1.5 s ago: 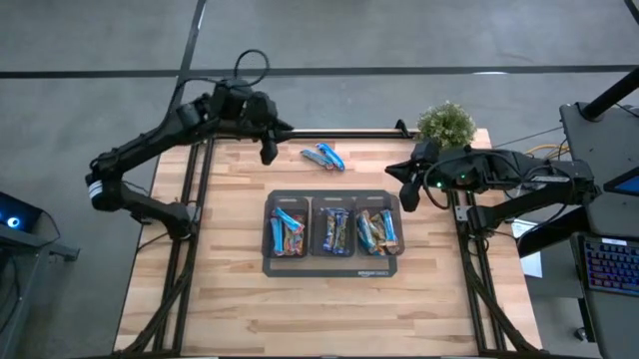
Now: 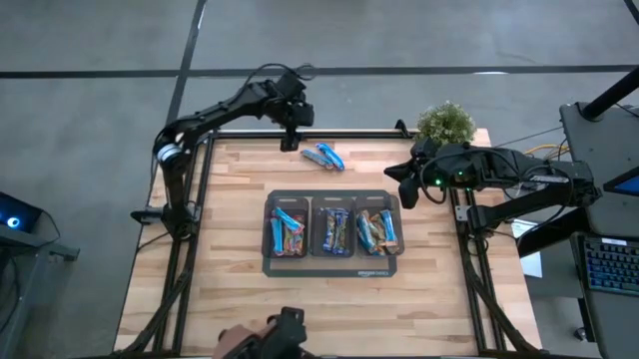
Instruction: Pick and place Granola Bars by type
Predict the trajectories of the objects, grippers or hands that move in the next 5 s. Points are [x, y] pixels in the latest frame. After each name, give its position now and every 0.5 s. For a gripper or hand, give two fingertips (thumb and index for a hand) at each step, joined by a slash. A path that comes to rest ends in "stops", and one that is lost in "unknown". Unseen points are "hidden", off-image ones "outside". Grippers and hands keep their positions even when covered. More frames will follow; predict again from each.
hand on the left: [272, 334]/[276, 320] [275, 332]/[280, 318] [278, 330]/[284, 316] [279, 332]/[285, 318] [277, 333]/[283, 319] [277, 334]/[283, 320] [277, 334]/[282, 322] [273, 338]/[279, 326] [268, 344]/[274, 332] [263, 357]/[270, 352] outside
robot's left gripper: [307, 126]/[306, 138] [307, 137]/[304, 149] [307, 142]/[304, 153] [309, 144]/[305, 155] [306, 150]/[302, 161] [306, 151]/[303, 159] [304, 153]/[303, 157] [305, 149]/[304, 153] [298, 152]/[297, 155] [297, 153]/[296, 156] [292, 163]/[292, 167]

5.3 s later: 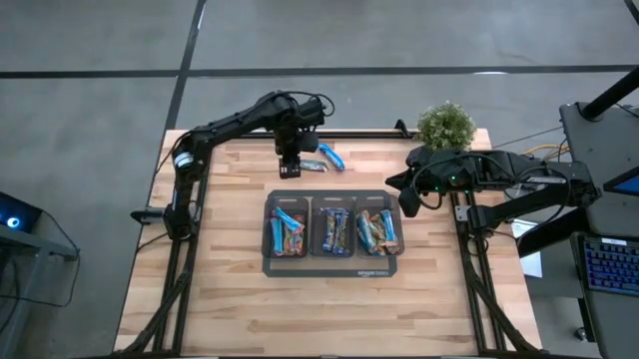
silver and blue granola bar: [310, 165] [298, 185] [289, 203] [287, 208] hidden hidden hidden hidden hidden [277, 233] [277, 233]
robot's left gripper: [290, 164]/[291, 168] [280, 181]/[280, 185] [265, 205]/[266, 209] [268, 216]/[272, 219] [282, 235]/[286, 237] [277, 240]/[282, 241] [279, 243]/[284, 243] [278, 238]/[284, 239] [281, 239]/[289, 240] [284, 239]/[285, 239] [287, 224]/[287, 224]

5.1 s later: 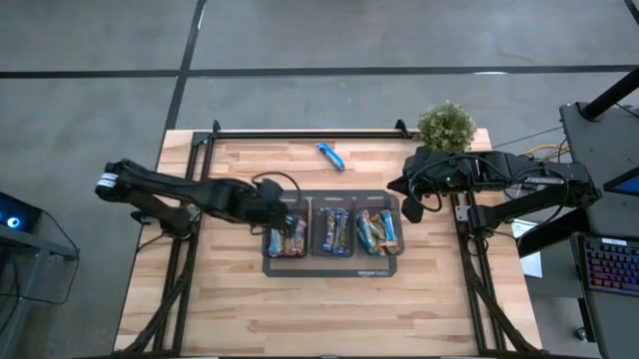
robot's left gripper: [285, 216]/[285, 216] [272, 177]/[272, 178] [254, 161]/[254, 161] [246, 159]/[246, 159] stops
robot's right gripper: [388, 186]/[388, 186] [387, 193]/[387, 192] [383, 172]/[383, 172] [380, 143]/[380, 143] [382, 119]/[382, 119] [365, 90]/[366, 89] [349, 87]/[350, 87] [343, 96]/[343, 96] [343, 115]/[343, 114] [339, 126]/[339, 126] [336, 135]/[336, 134]

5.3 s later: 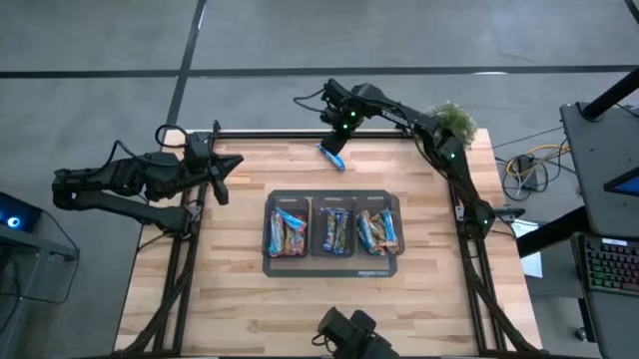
robot's right gripper: [333, 146]/[333, 146] [334, 147]/[334, 147] [333, 148]/[338, 144] [333, 155]/[342, 147] [333, 166]/[342, 155] [331, 164]/[339, 154] [334, 170]/[342, 160] stops

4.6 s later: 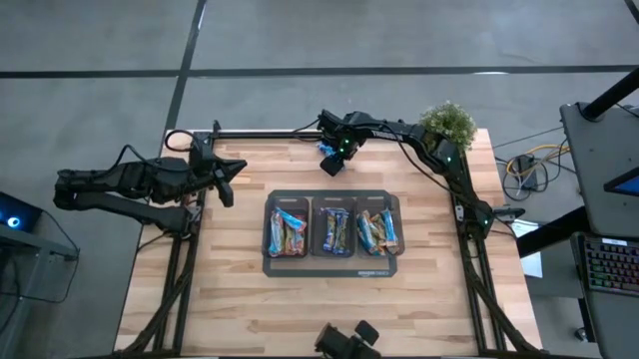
bright blue granola bar: [332, 155] [331, 155] [330, 155] [330, 153] [324, 146] [318, 143] [316, 159] [316, 166] [318, 179] [321, 197] [323, 210]
robot's right gripper: [334, 167]/[340, 161] [335, 166]/[338, 162] [335, 165]/[338, 163] [336, 165]/[338, 163] [331, 155]/[334, 152] [329, 153]/[330, 150] [326, 164]/[327, 162] [328, 168]/[330, 165] [332, 183]/[333, 180] [335, 200]/[336, 196] [339, 212]/[339, 208]

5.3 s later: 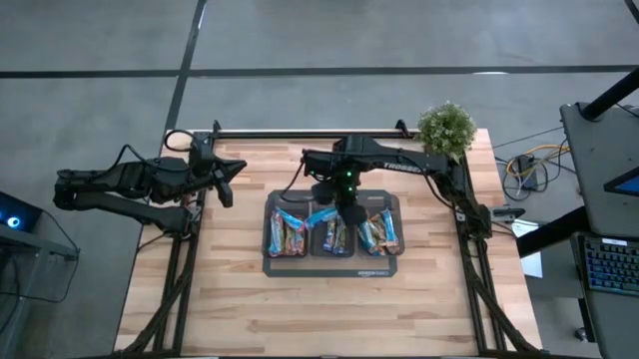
bright blue granola bar: [323, 216] [327, 228] [327, 229] [327, 230] [326, 231] [323, 229] [320, 228] stops
robot's left gripper: [246, 162]/[246, 162] [246, 162]/[246, 162] [246, 162]/[246, 162] [246, 162]/[246, 162] [246, 162]/[246, 162] [246, 162]/[246, 162] [246, 162]/[246, 162] [246, 162]/[246, 162] [247, 163]/[247, 163] [246, 162]/[246, 162] [264, 185]/[264, 185]
robot's right gripper: [340, 213]/[338, 209] [342, 217]/[339, 215] [345, 217]/[342, 215] [335, 217]/[332, 215] [338, 218]/[334, 216] [343, 221]/[336, 217] [340, 219]/[340, 219] [338, 223]/[338, 223] [330, 221]/[330, 221] [317, 209]/[317, 209] [304, 194]/[304, 193]

